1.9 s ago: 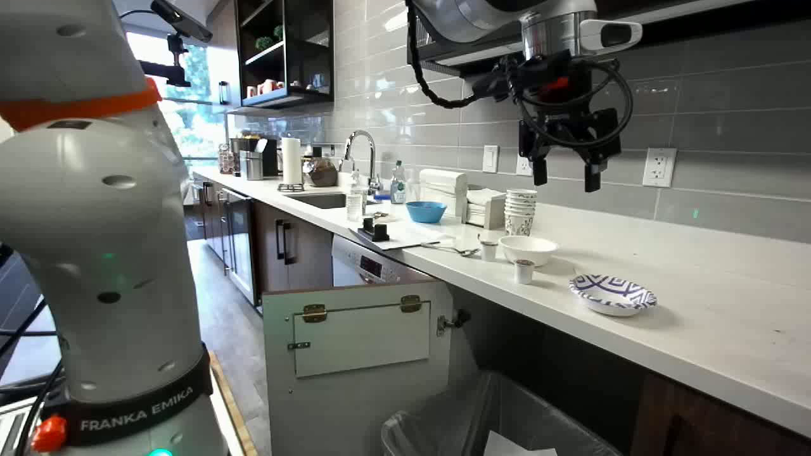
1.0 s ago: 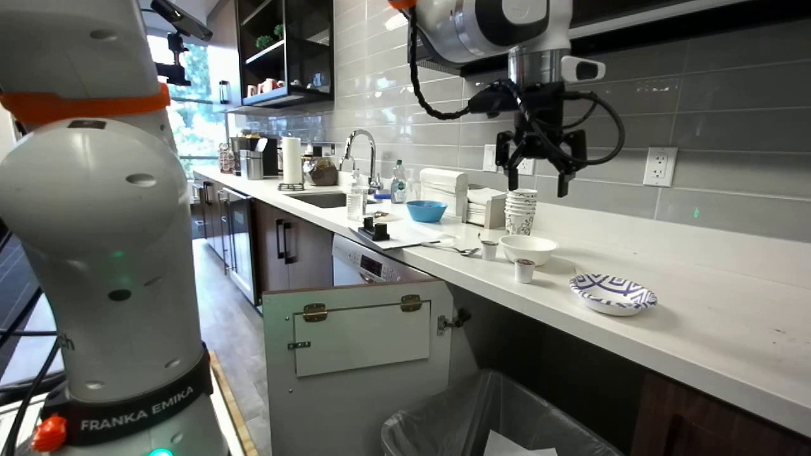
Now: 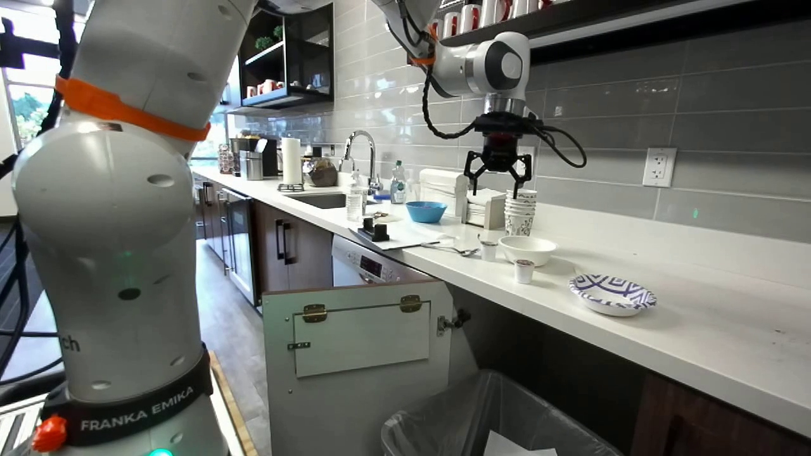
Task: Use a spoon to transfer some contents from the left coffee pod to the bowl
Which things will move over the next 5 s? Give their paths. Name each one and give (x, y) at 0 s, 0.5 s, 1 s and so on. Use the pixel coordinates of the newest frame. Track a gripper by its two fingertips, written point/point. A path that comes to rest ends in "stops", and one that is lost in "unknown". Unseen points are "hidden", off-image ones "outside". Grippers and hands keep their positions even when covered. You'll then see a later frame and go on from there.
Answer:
gripper: (514, 199)/(477, 196) (508, 200)/(473, 199) (477, 210)/(448, 210) (470, 222)/(448, 224) (468, 223)/(448, 226) (459, 224)/(438, 228) (458, 234)/(438, 240) (458, 238)/(445, 243) (462, 240)/(447, 246) (460, 245)/(450, 249) (457, 249)/(452, 251)

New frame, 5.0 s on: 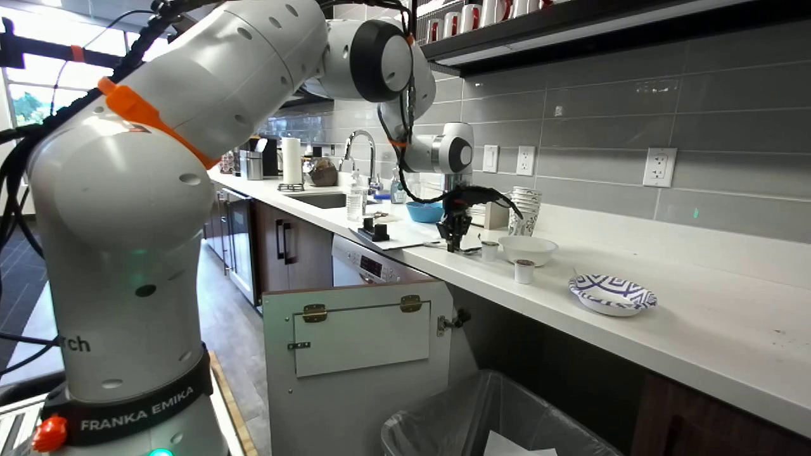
metal spoon: (452, 250) (453, 249) (454, 243) (456, 225) (458, 210) (462, 204) (466, 204) (469, 202) (474, 198) (477, 201) (474, 209)
gripper: (457, 249)/(452, 251) (456, 250)/(453, 251) (456, 244)/(454, 245) (457, 227)/(455, 228) (460, 211)/(458, 211) (463, 206)/(461, 207) (468, 206)/(466, 207) (468, 202)/(466, 204) (474, 198)/(471, 200) (475, 203)/(473, 205) (472, 209)/(469, 211)

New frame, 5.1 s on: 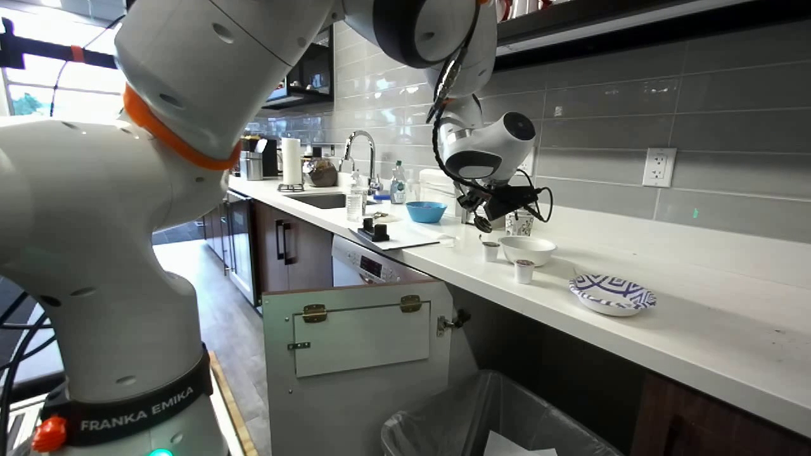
gripper: (472, 210)/(469, 211) (472, 211)/(470, 212) (471, 212)/(469, 213) (473, 212)/(471, 213) (473, 215)/(471, 216) (475, 216)/(473, 217) (477, 218)/(475, 219) (478, 221)/(475, 222) stops

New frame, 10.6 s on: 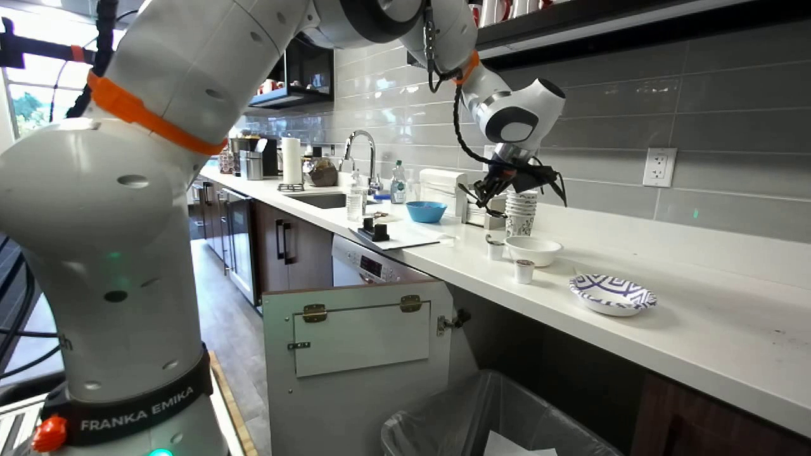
metal spoon: (482, 201) (489, 198) (497, 190) (501, 182) (503, 174) (502, 168) (501, 162) (505, 154) (508, 145) (510, 136) (511, 132)
gripper: (481, 206)/(479, 207) (487, 202)/(485, 202) (494, 195)/(493, 196) (497, 186)/(496, 187) (501, 178)/(499, 180) (501, 178)/(499, 179) (498, 166)/(496, 168) (501, 157)/(499, 159) (505, 149)/(503, 151) (505, 138)/(503, 140) (506, 133)/(504, 135)

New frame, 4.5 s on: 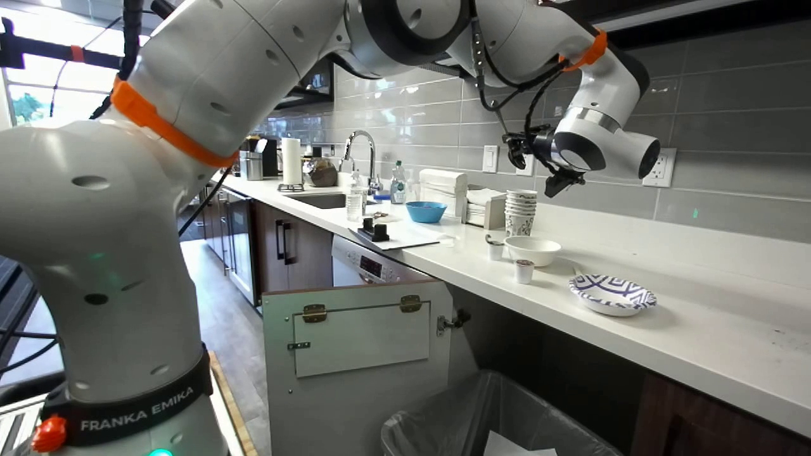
metal spoon: (509, 137) (511, 132) (511, 136) (516, 146) (530, 158) (555, 186) (580, 213) (579, 227) (593, 232) (613, 236) (608, 252)
gripper: (505, 139)/(503, 141) (506, 133)/(504, 135) (505, 134)/(503, 136) (511, 148)/(508, 150) (528, 161)/(525, 162) (555, 188)/(552, 189) (578, 216)/(575, 216) (575, 231)/(572, 230) (591, 237)/(588, 236) (612, 238)/(609, 239) (609, 256)/(606, 257)

